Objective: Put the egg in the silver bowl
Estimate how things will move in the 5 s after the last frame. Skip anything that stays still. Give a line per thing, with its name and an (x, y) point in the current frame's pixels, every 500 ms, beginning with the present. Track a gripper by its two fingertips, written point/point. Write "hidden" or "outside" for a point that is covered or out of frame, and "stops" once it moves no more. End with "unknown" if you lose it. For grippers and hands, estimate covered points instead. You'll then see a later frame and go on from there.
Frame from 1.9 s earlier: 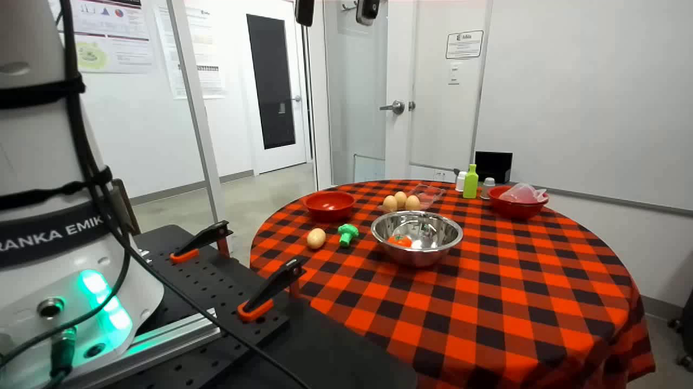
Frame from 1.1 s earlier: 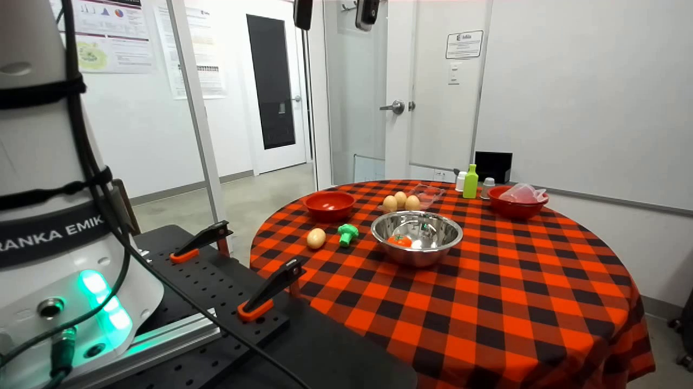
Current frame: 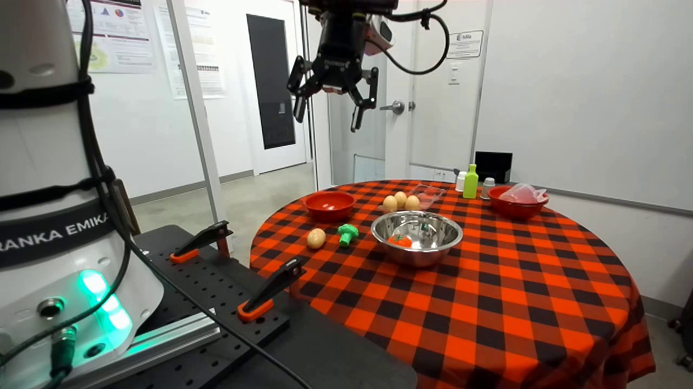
gripper: (355, 132)/(304, 125) (354, 161)/(309, 153) (345, 179)/(305, 171) (343, 194)/(306, 191) (342, 203)/(305, 201) (339, 219)/(304, 216) (335, 231)/(301, 227) (337, 234)/(304, 230) (336, 239)/(303, 235) (336, 240)/(302, 236) (329, 243)/(304, 240)

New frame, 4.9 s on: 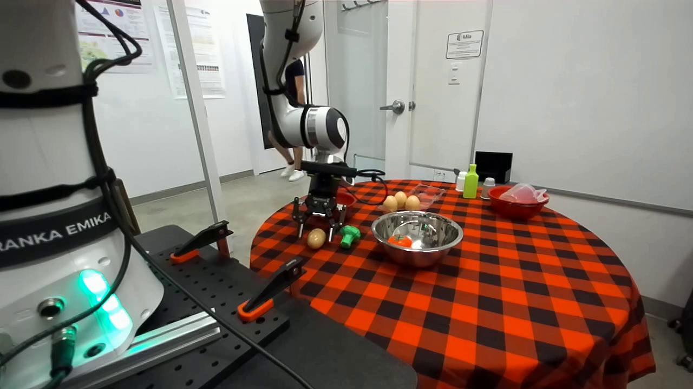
brown egg: (316, 239) (315, 239) (323, 232) (337, 208) (365, 189) (395, 194) (407, 208) (408, 214) (410, 220) (414, 241) (418, 252)
gripper: (331, 242)/(303, 239) (324, 244)/(307, 242) (329, 241)/(312, 239) (347, 216)/(329, 214) (374, 188)/(355, 186) (411, 198)/(390, 196) (417, 222)/(396, 220) (417, 231)/(397, 229) (420, 228)/(401, 224) (420, 246)/(401, 240) (430, 248)/(396, 237)

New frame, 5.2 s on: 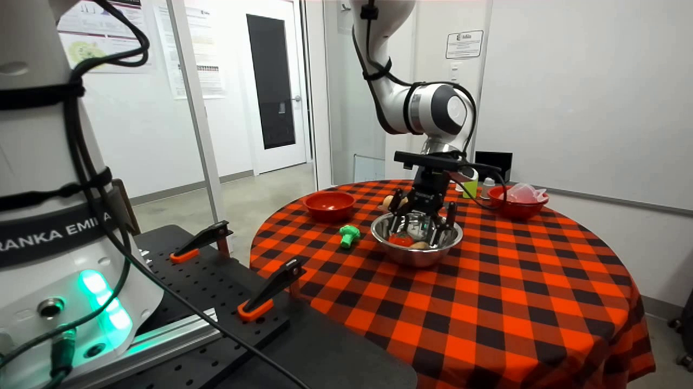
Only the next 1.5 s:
gripper: (431, 246)/(396, 235) (432, 231)/(398, 219) (430, 193)/(394, 184) (422, 156)/(381, 150)

